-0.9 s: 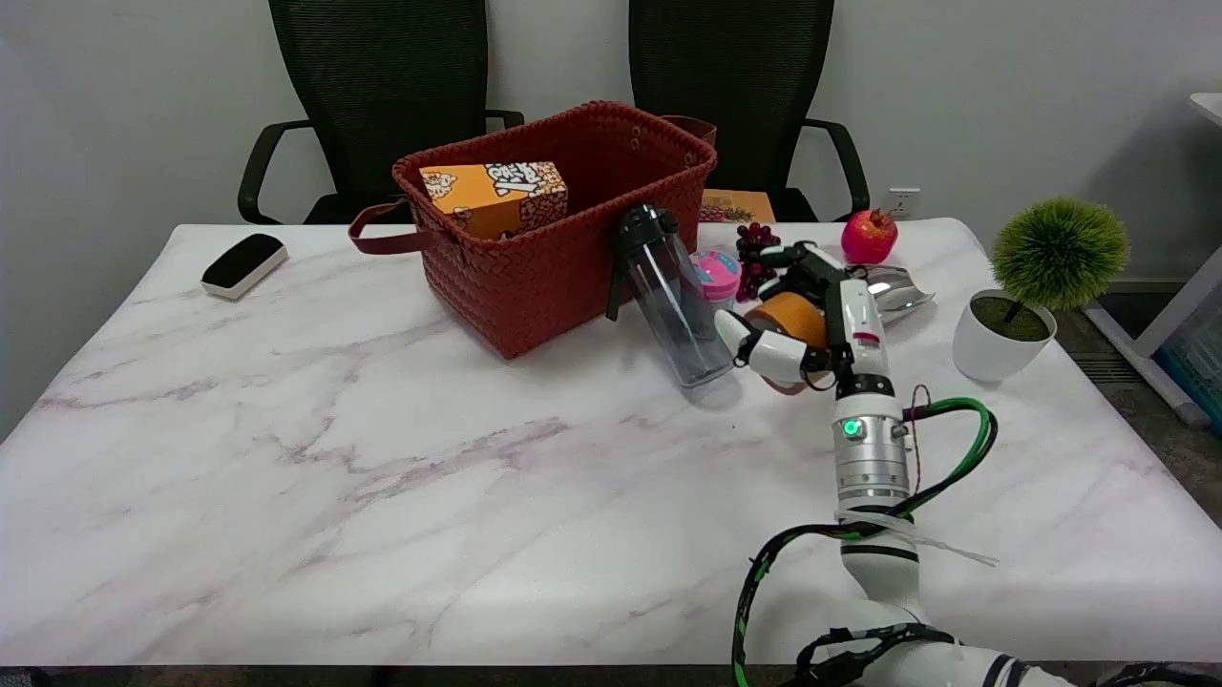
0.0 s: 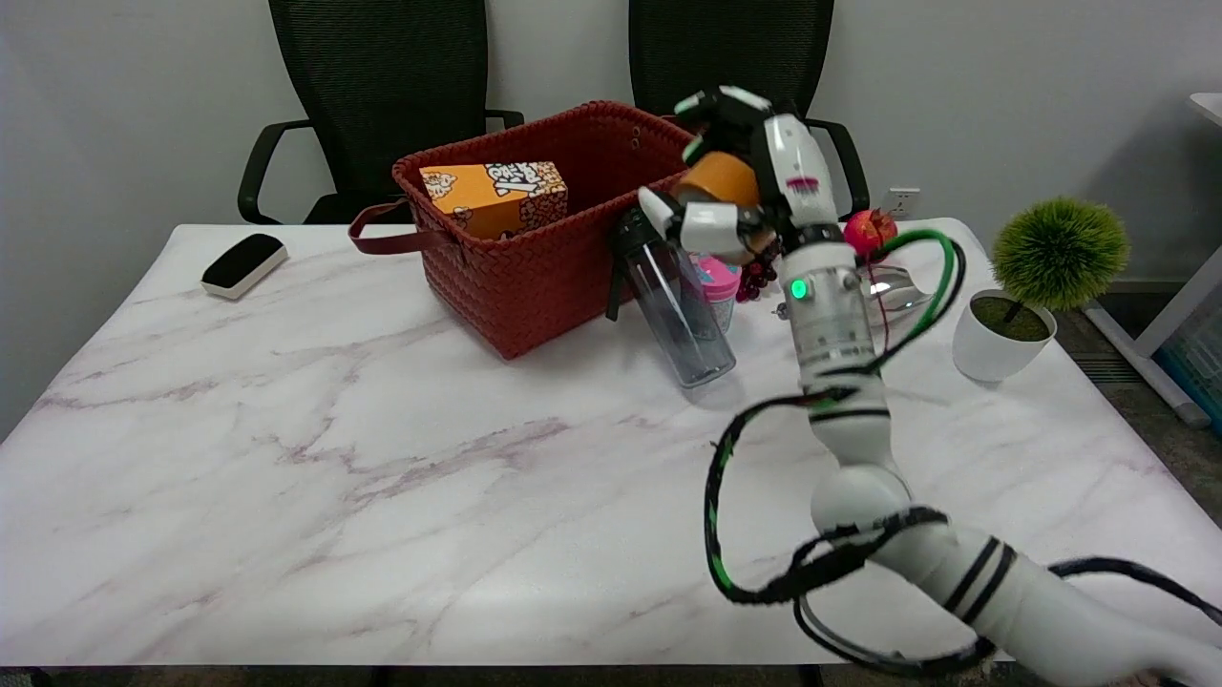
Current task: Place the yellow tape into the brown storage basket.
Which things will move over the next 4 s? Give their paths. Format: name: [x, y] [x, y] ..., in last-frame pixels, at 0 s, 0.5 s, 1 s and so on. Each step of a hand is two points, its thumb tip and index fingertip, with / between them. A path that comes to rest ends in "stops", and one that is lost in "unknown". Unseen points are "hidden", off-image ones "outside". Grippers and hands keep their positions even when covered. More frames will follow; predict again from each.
yellow tape roll: [724, 200] [658, 115] [593, 100] [550, 196] hidden hidden hidden hidden hidden
white five-fingered robot hand: [644, 195]/[682, 109] [580, 118]/[612, 24] [521, 106]/[549, 21] [473, 140]/[524, 5] [447, 144]/[501, 0] [425, 100]/[506, 0] [475, 39]/[584, 0] [644, 76]/[712, 0] [663, 120]/[764, 50]

